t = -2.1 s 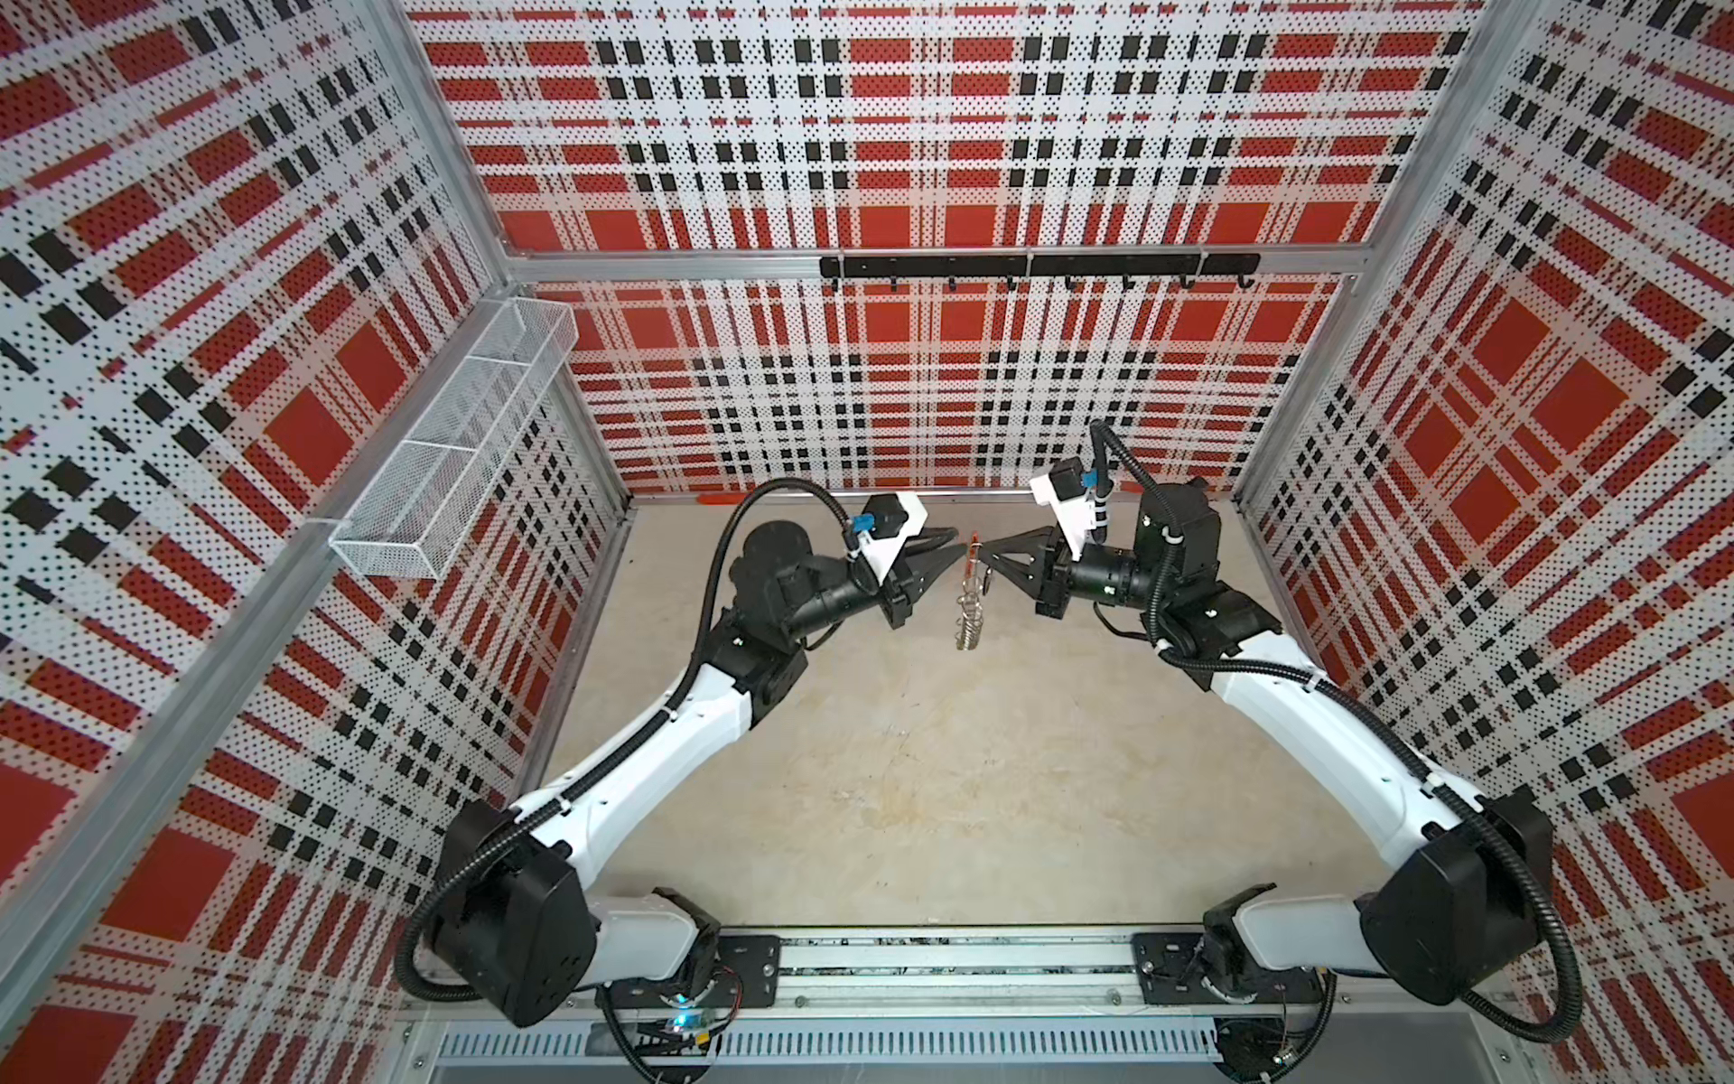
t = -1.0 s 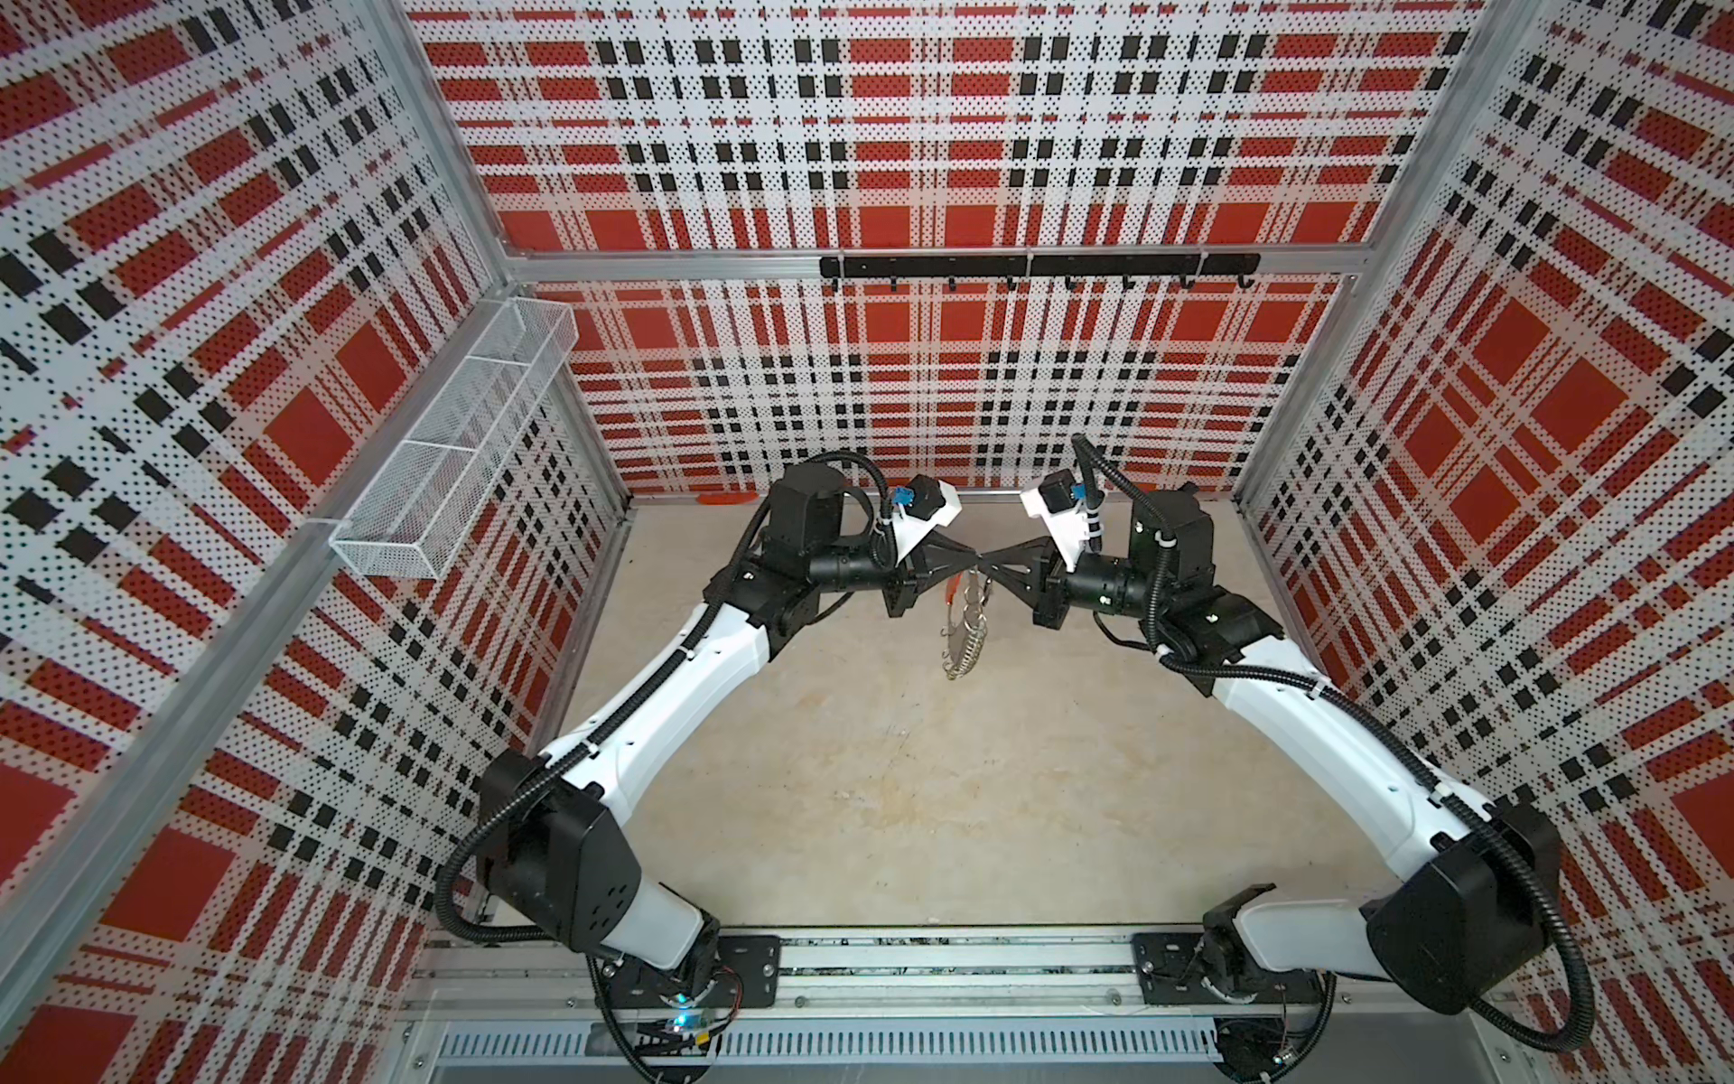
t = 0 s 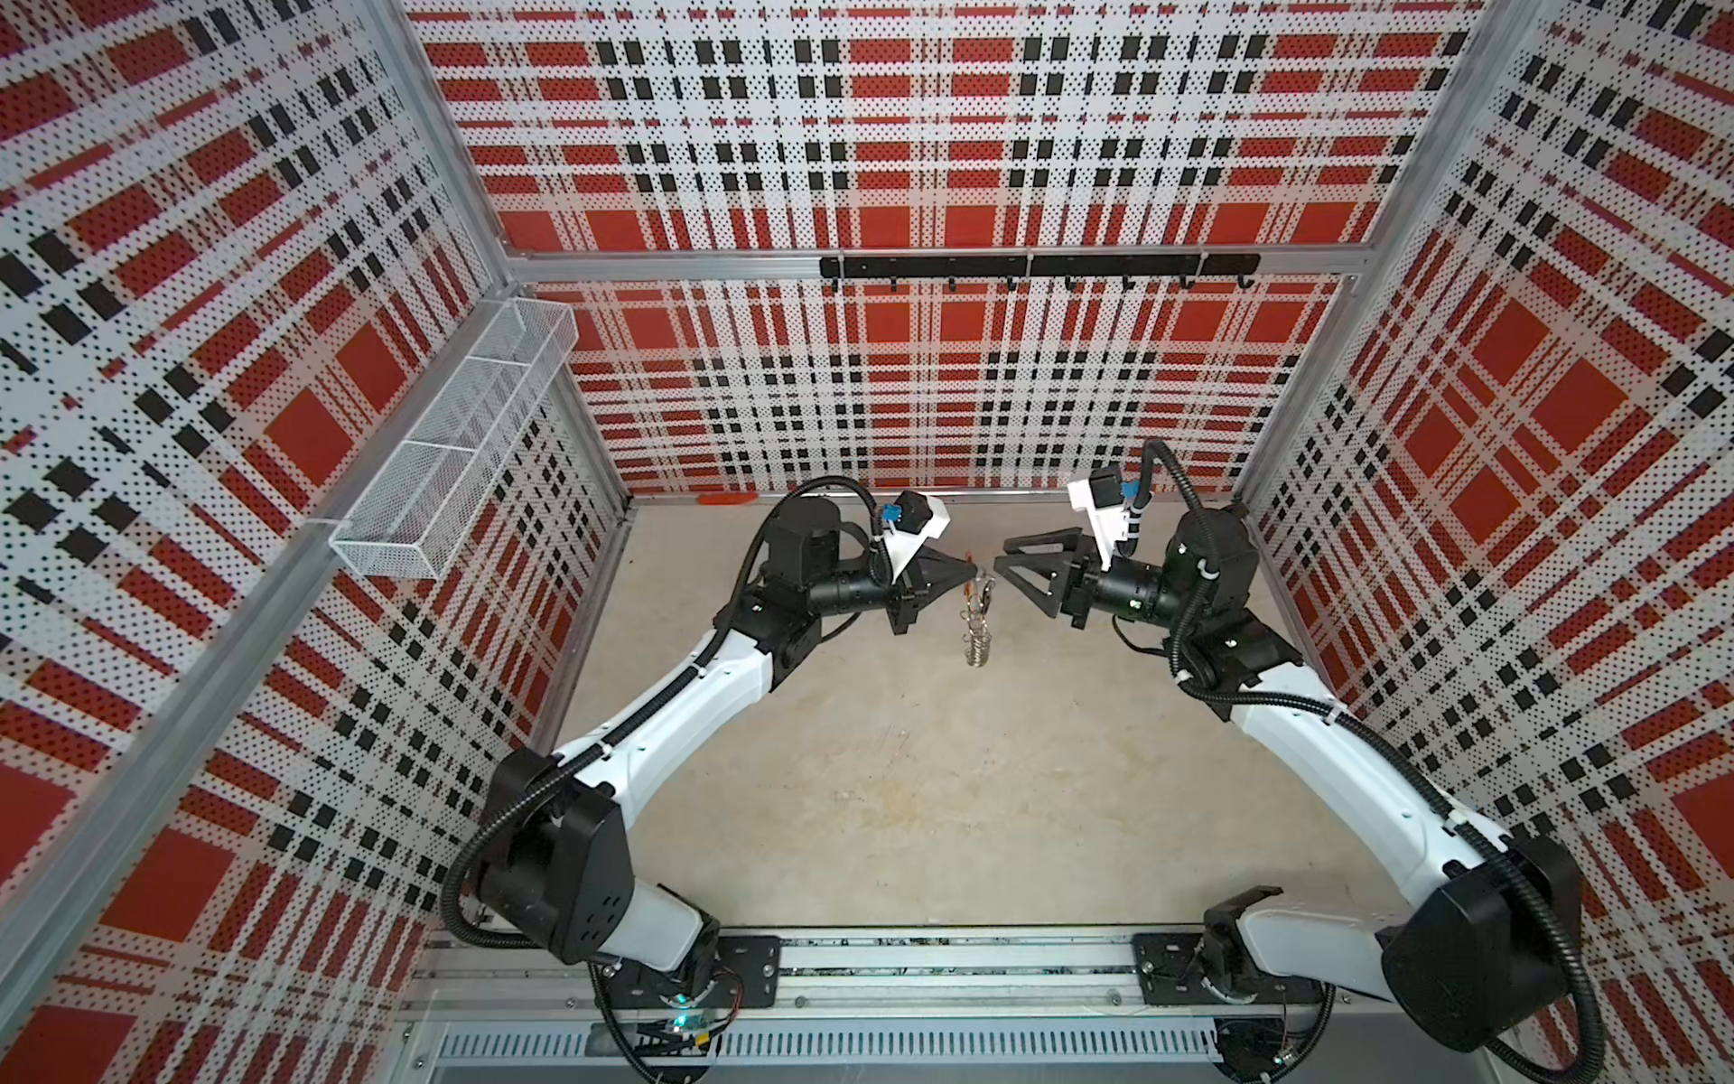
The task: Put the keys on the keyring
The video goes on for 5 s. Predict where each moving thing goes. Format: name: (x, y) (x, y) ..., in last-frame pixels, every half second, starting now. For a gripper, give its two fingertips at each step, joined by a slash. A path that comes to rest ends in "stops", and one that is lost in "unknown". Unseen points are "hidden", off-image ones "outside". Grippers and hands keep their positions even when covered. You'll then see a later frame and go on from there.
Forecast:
metal keyring holder with red handle: (975, 612) (965, 605) (962, 598) (963, 576) (962, 584) (983, 586) (970, 575) (967, 580) (973, 596) (973, 598) (975, 583)
black-headed key: (986, 591) (986, 581) (984, 578) (978, 566) (978, 564) (988, 553) stops
robot's left gripper: (973, 570)/(973, 571) (968, 545)/(969, 546) (969, 535)/(970, 535) stops
robot's right gripper: (998, 562)/(1007, 547) (1004, 553)/(1005, 542) (986, 548)/(988, 540) (978, 545)/(980, 543) (970, 550)/(976, 541) (1012, 524)/(1021, 510) (998, 525)/(998, 515) (999, 525)/(998, 515) (996, 527)/(994, 518) stops

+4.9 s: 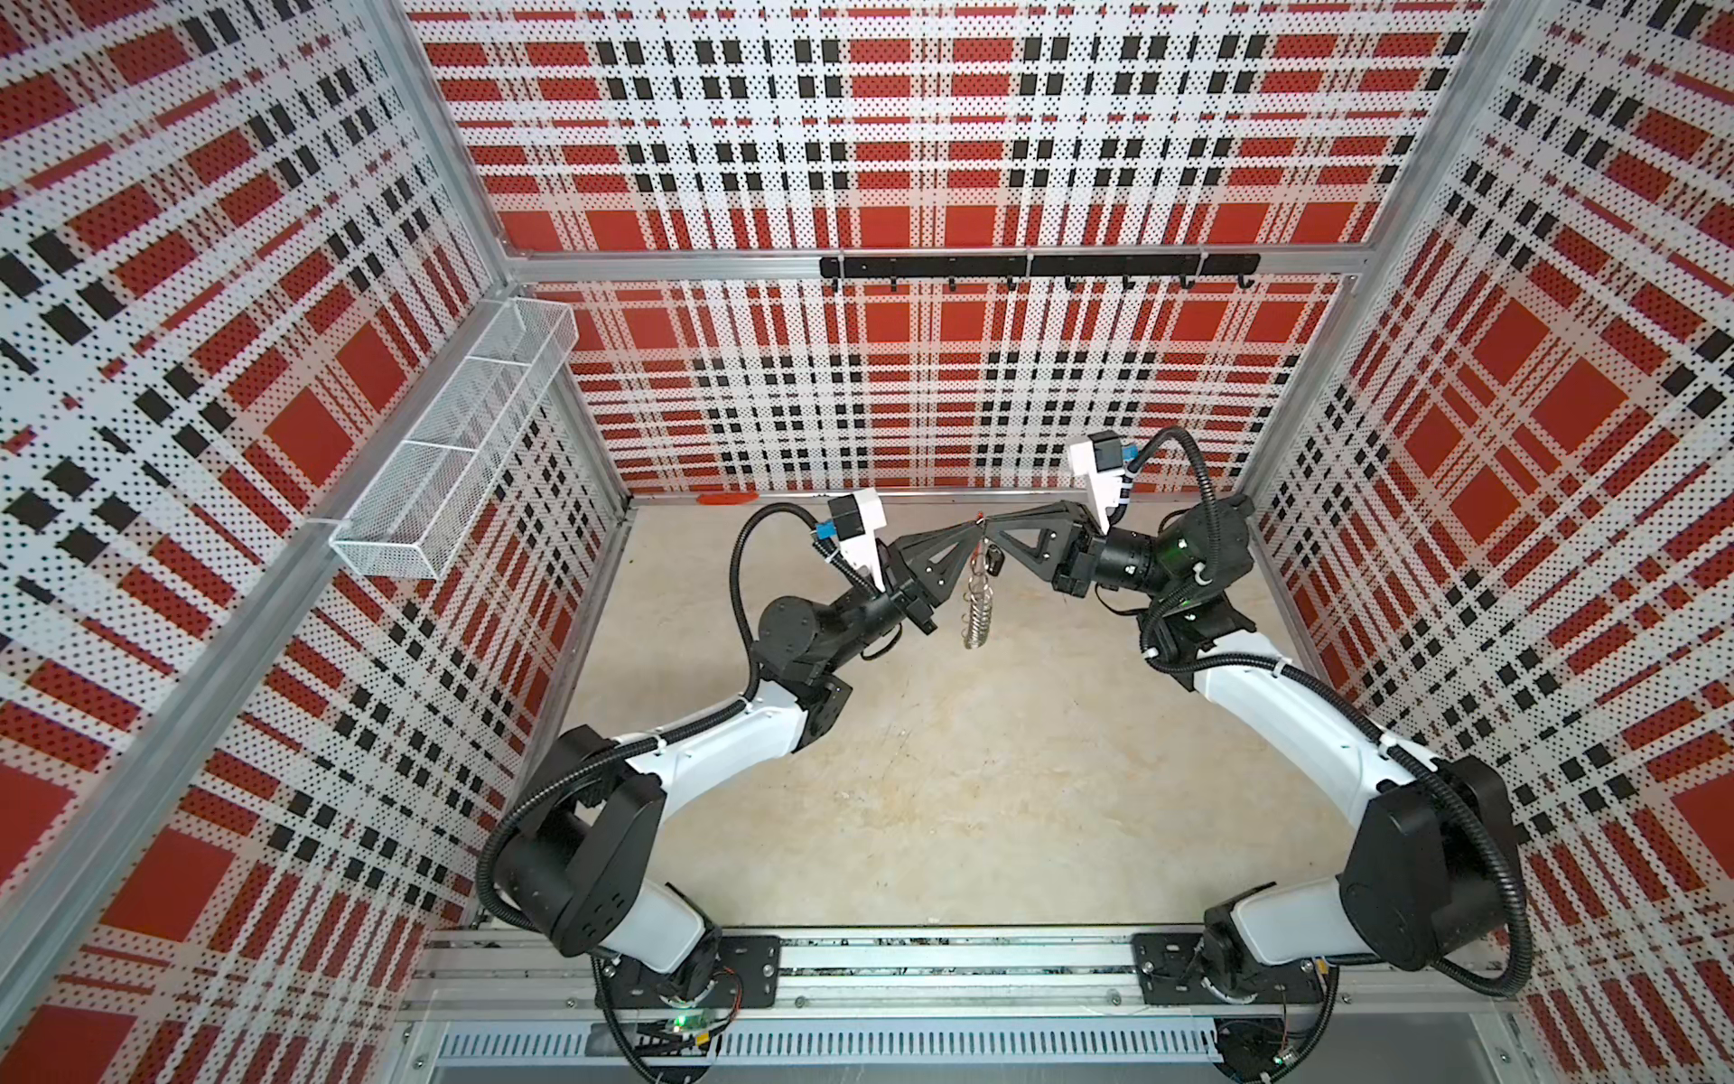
metal keyring holder with red handle: (978, 583) (965, 585) (956, 607) (958, 612) (959, 614) (958, 610) (957, 605) stops
robot's left gripper: (977, 527)/(978, 528) (949, 521)/(960, 533) (960, 524)/(966, 539) (953, 545)/(958, 560) (959, 547)/(962, 559) (964, 553)/(964, 554) (963, 564)/(963, 565) (957, 540)/(957, 541) stops
robot's right gripper: (987, 528)/(986, 525) (978, 519)/(978, 518) (972, 548)/(972, 547) (972, 553)/(972, 552) (969, 557)/(970, 556) (968, 555)/(969, 553) (975, 551)/(988, 530) (1011, 533)/(1007, 521) (990, 544)/(986, 532) stops

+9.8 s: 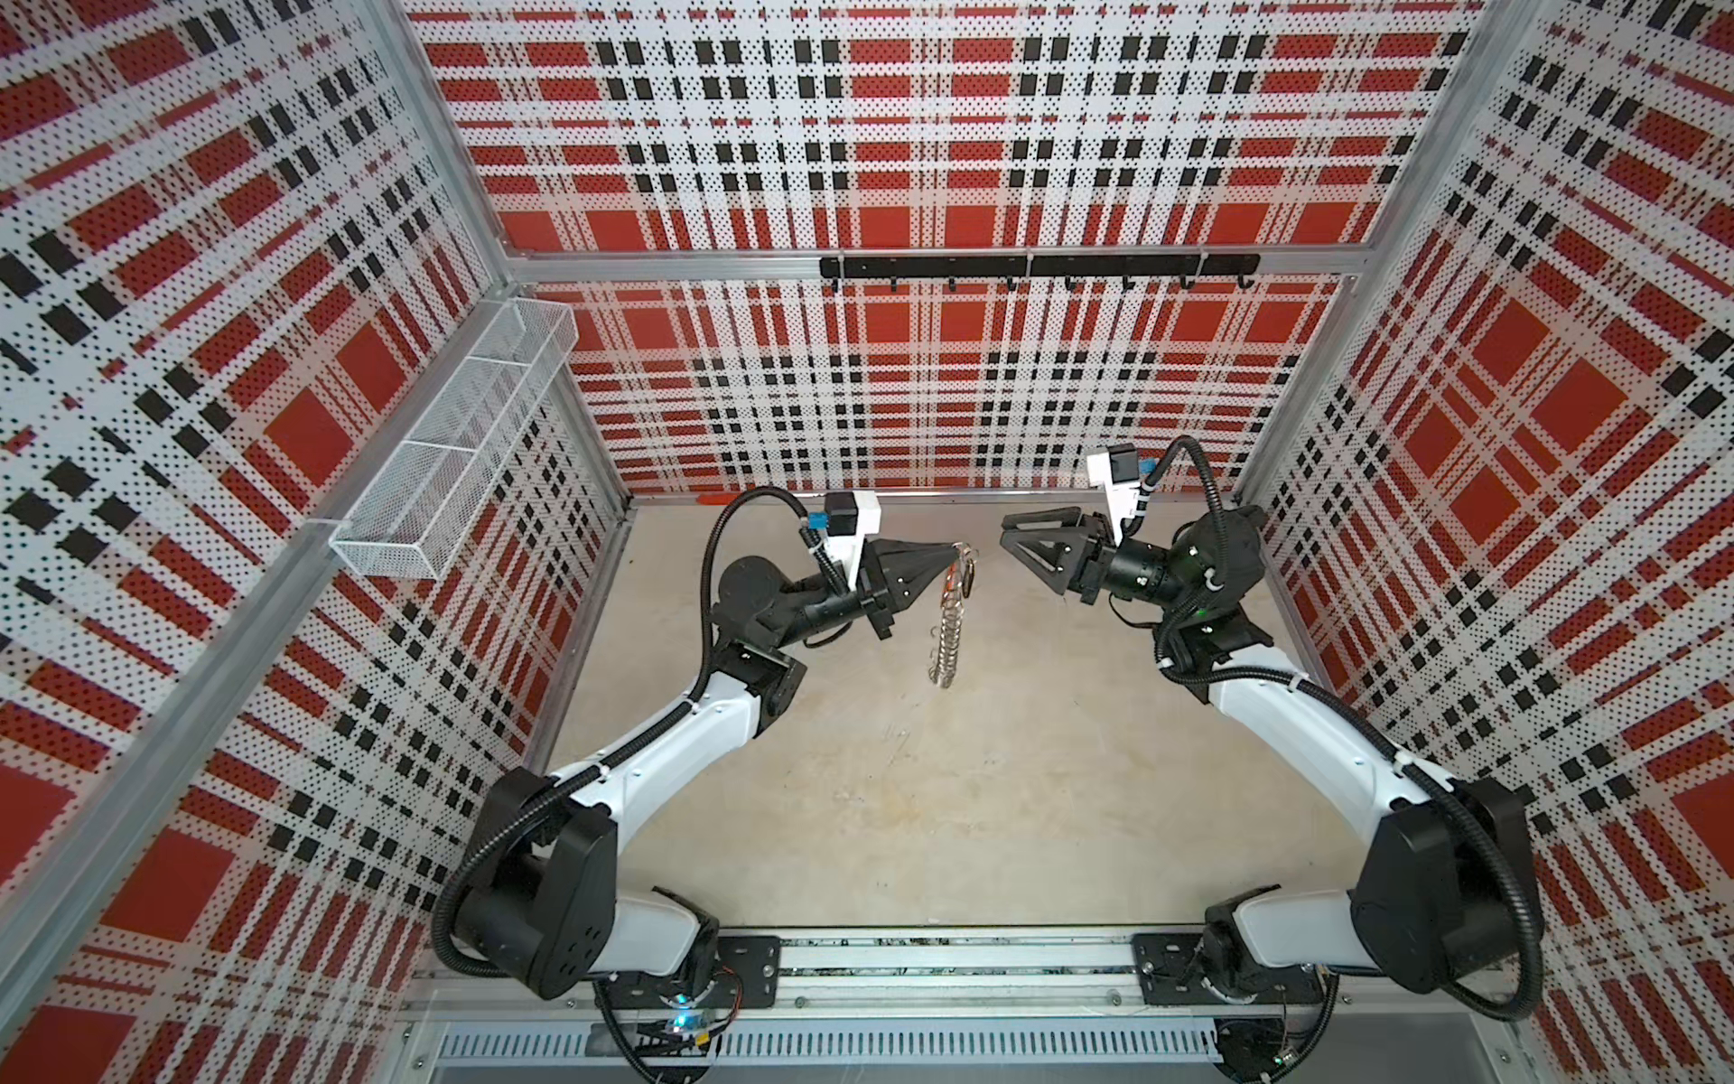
metal keyring holder with red handle: (948, 618) (940, 596) (956, 566) (965, 585) (947, 582) (936, 582) (927, 572) (963, 599) stops
robot's right gripper: (1005, 536)/(1006, 523) (983, 539)/(979, 524) (975, 535)/(975, 523) (974, 528)/(974, 519) (975, 526)/(975, 525) (970, 534)/(970, 533) (963, 539)/(963, 536) (976, 543)/(980, 529) (993, 536)/(996, 523) (977, 542)/(977, 531) (970, 542)/(970, 535)

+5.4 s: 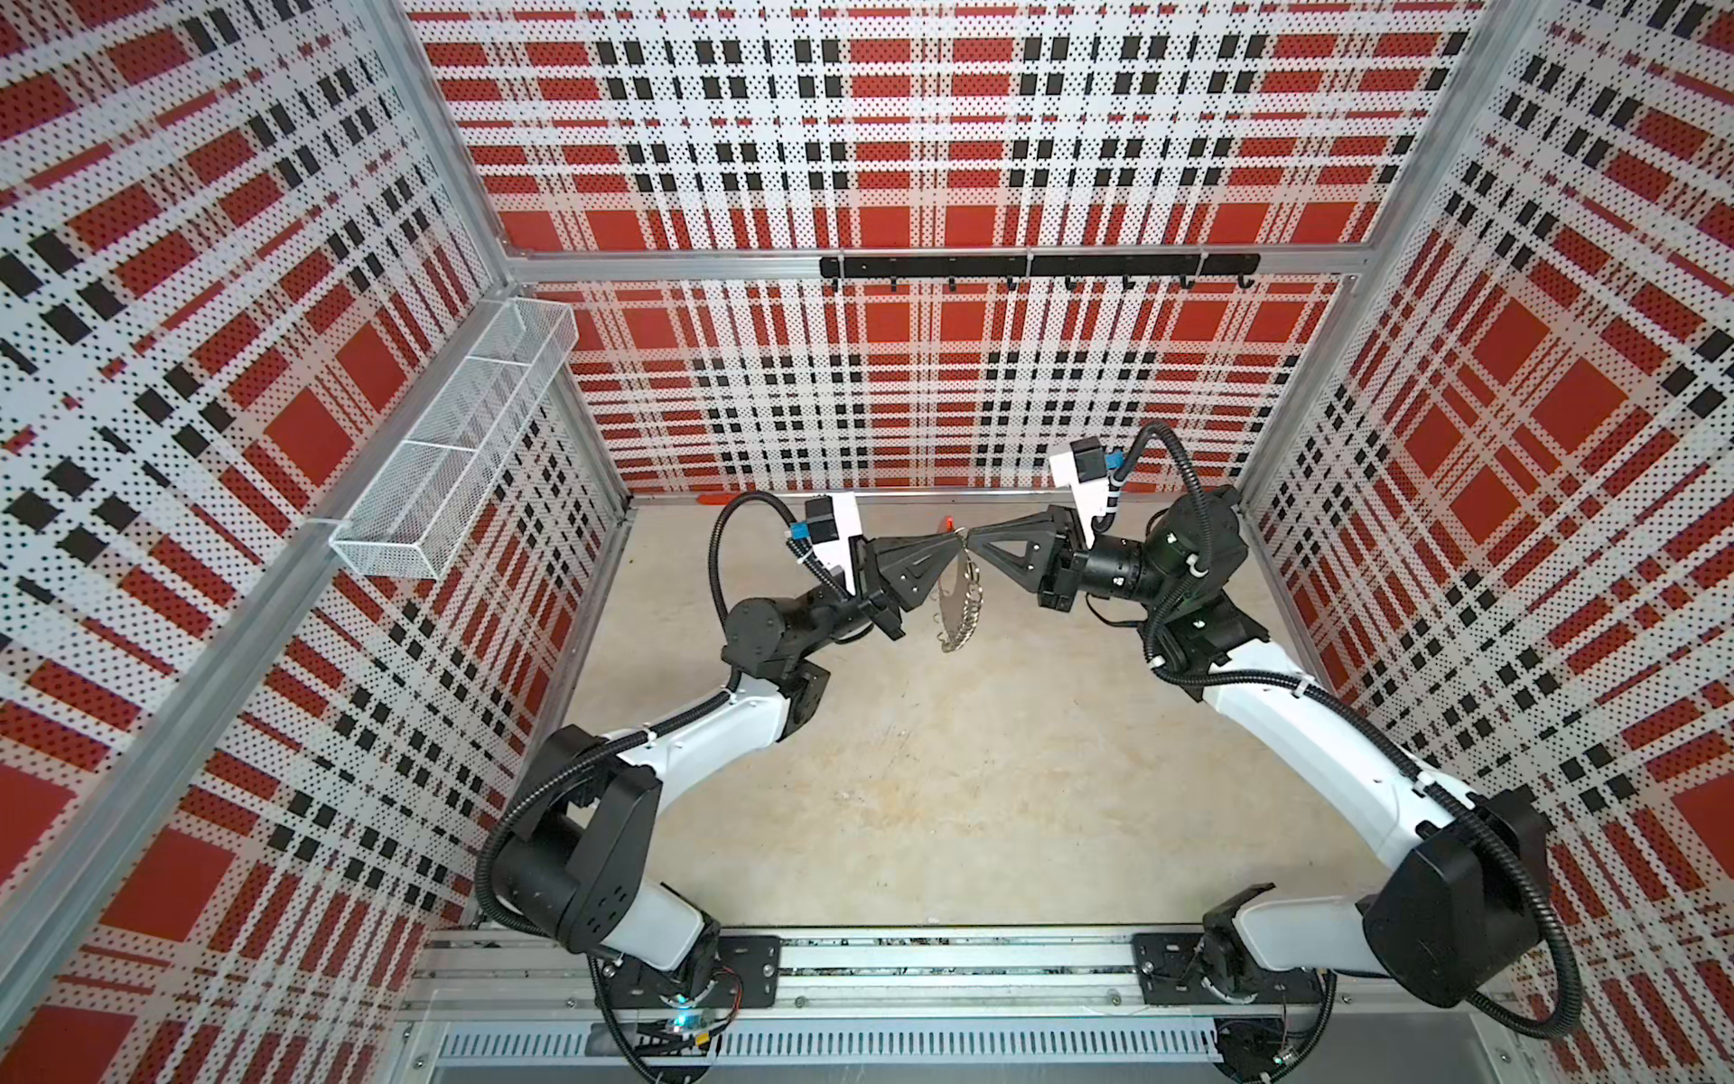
metal keyring holder with red handle: (956, 588) (963, 594) (974, 591) (969, 608) (942, 632) (961, 618) (988, 600) (980, 588) (943, 604) (934, 604) (926, 604)
robot's left gripper: (958, 539)/(958, 539) (953, 529)/(963, 548) (956, 536)/(961, 551) (957, 564)/(962, 580) (960, 569)/(962, 577) (960, 574)/(961, 575) (957, 584)/(957, 585) (960, 560)/(960, 561) (951, 548)/(951, 549) stops
robot's right gripper: (968, 539)/(968, 538) (968, 539)/(969, 538) (966, 571)/(966, 570) (965, 579)/(966, 578) (966, 580)/(967, 578) (965, 580)/(966, 579) (970, 559)/(984, 538) (993, 539)/(1001, 523) (989, 543)/(986, 528) (980, 552)/(975, 539) (965, 563)/(962, 554)

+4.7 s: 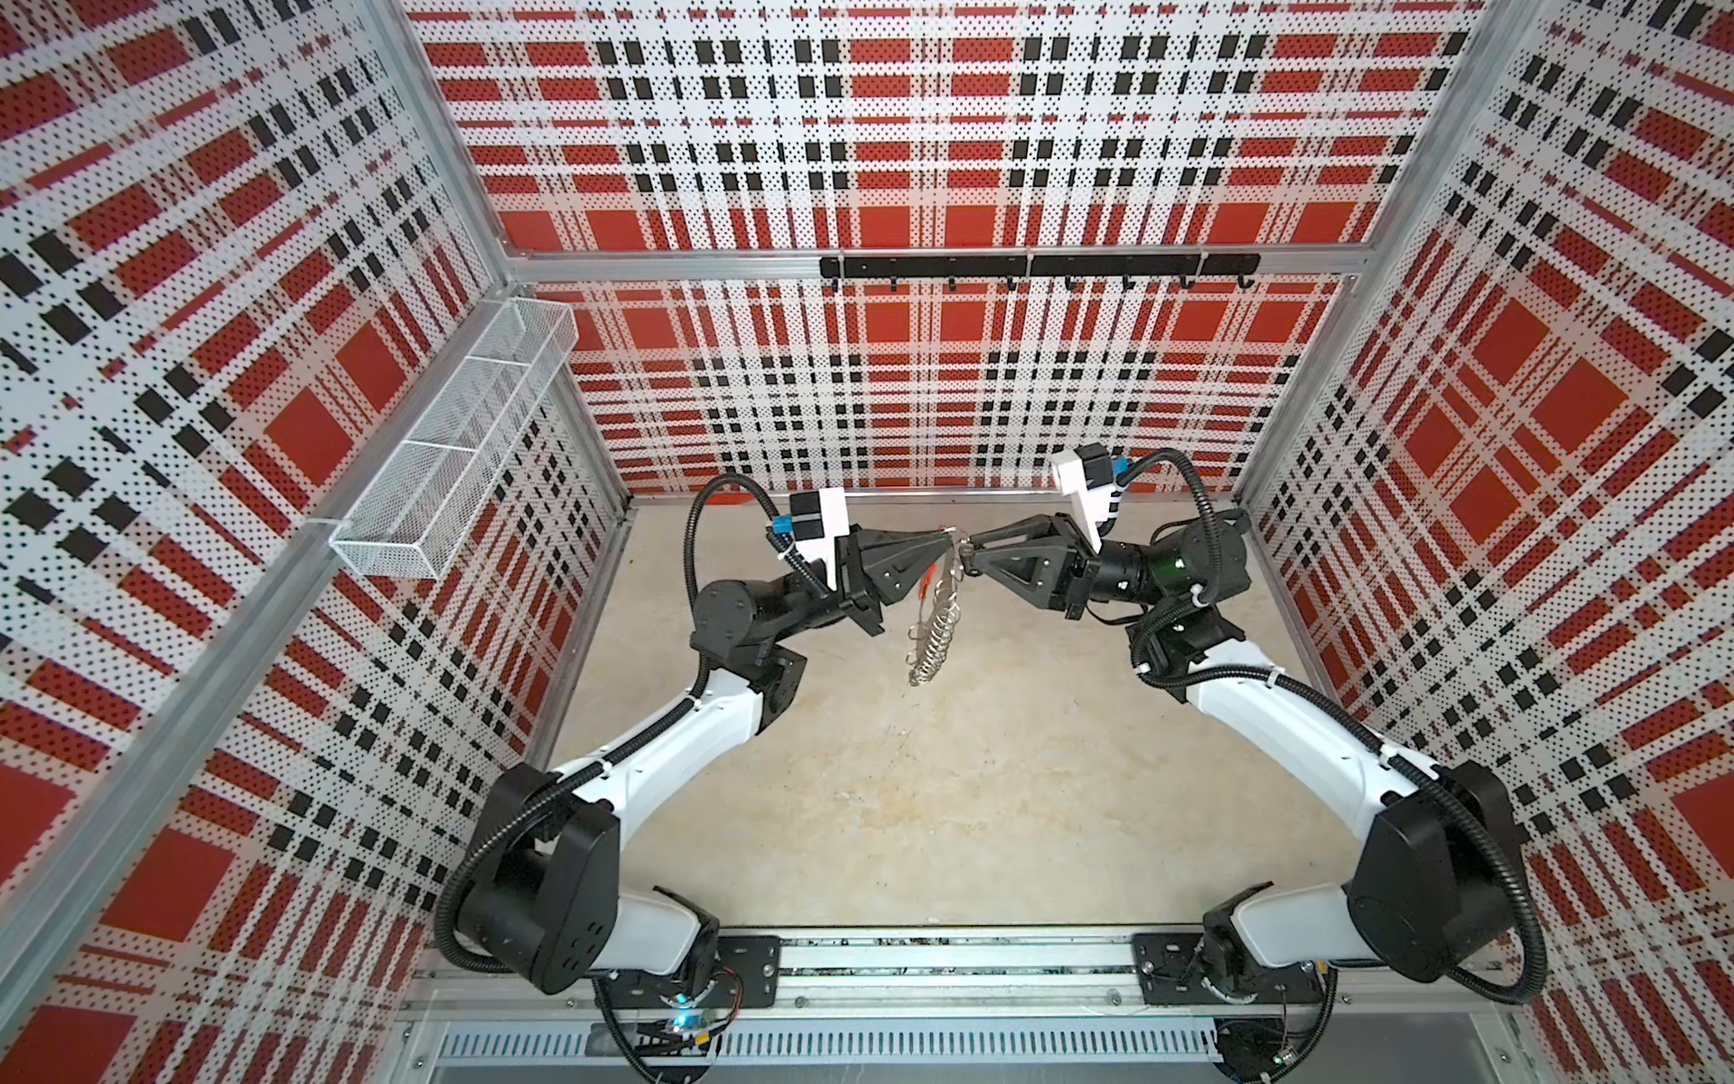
metal keyring holder with red handle: (932, 612) (920, 596) (905, 577) (923, 584) (949, 596) (960, 593) (946, 592) (926, 581) (917, 548) (897, 526) (894, 540)
black-headed key: (970, 561) (964, 568) (956, 576) (958, 577) (963, 575) (966, 565) (957, 559) (947, 540) (937, 495) (920, 479) (916, 494)
robot's left gripper: (947, 537)/(947, 538) (949, 534)/(949, 534) (947, 533)/(947, 534) (948, 534)/(948, 535) (947, 542)/(948, 542) (948, 543)/(948, 544) (947, 539)/(947, 540) (938, 529)/(938, 530) (858, 472)/(873, 486) (838, 431)/(859, 435) (842, 472)/(866, 476)
robot's right gripper: (974, 558)/(969, 545) (958, 564)/(957, 560) (942, 573)/(942, 571) (949, 573)/(950, 558) (997, 545)/(1001, 528) (967, 549)/(968, 534) (956, 539)/(956, 530) (946, 527)/(946, 525) (937, 477)/(938, 476) (916, 460)/(917, 459) (910, 489)/(911, 488)

